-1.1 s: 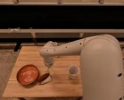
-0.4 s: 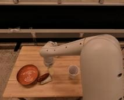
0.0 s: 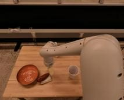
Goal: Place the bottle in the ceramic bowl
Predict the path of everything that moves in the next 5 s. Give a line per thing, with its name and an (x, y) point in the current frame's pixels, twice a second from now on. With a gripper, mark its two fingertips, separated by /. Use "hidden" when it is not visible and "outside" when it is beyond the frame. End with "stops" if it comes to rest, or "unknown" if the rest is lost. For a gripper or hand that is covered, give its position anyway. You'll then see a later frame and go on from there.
robot's right gripper: (51, 75)/(44, 64) (51, 75)/(44, 64) (51, 75)/(44, 64) (51, 74)/(45, 64) (57, 65)/(51, 55) (59, 59)/(53, 48) (60, 55)/(54, 45) (63, 51)/(57, 42) (61, 51)/(55, 42) (59, 51)/(53, 43) (56, 50)/(54, 47)

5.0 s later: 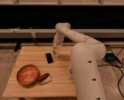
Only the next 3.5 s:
clear bottle with white label: (55, 51) (53, 51) (45, 53) (37, 58) (31, 62) (28, 66) (27, 68) (23, 76)
robot's right gripper: (56, 50)/(54, 47) (53, 49)/(53, 49) (46, 51)/(45, 51) (37, 56)/(36, 56) (31, 61)/(29, 59) (33, 68)/(23, 62) (33, 70)/(20, 62) (32, 71)/(20, 63)

